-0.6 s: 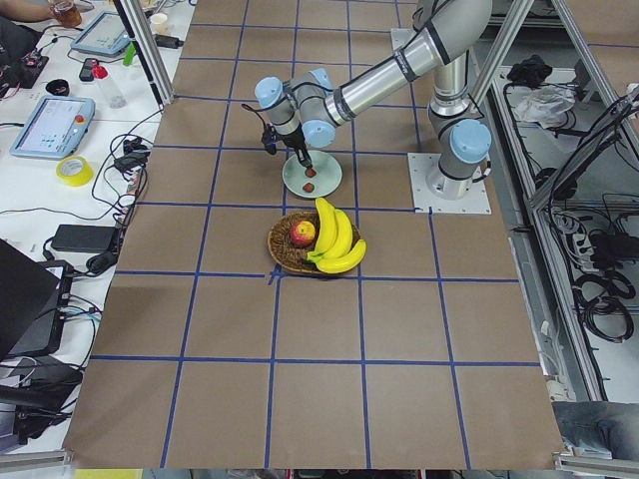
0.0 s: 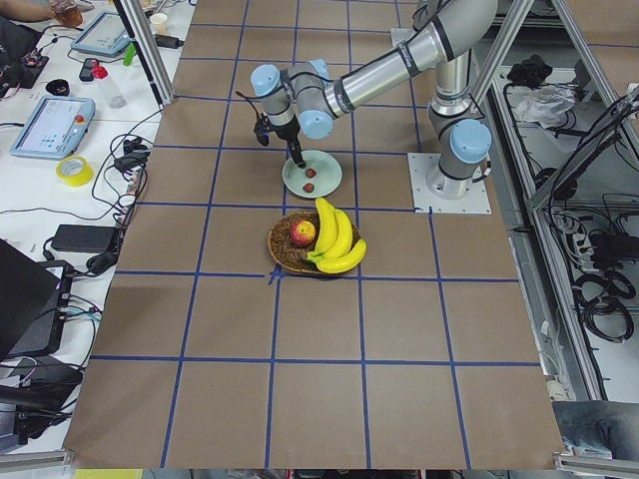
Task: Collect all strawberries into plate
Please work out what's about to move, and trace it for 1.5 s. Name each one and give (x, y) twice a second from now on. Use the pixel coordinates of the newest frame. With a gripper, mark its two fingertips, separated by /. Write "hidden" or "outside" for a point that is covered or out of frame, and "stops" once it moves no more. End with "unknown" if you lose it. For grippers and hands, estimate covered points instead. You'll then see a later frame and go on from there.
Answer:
robot's left gripper: (302, 166)/(297, 147) (284, 126)/(281, 107) (293, 87)/(291, 66) (305, 79)/(304, 58)

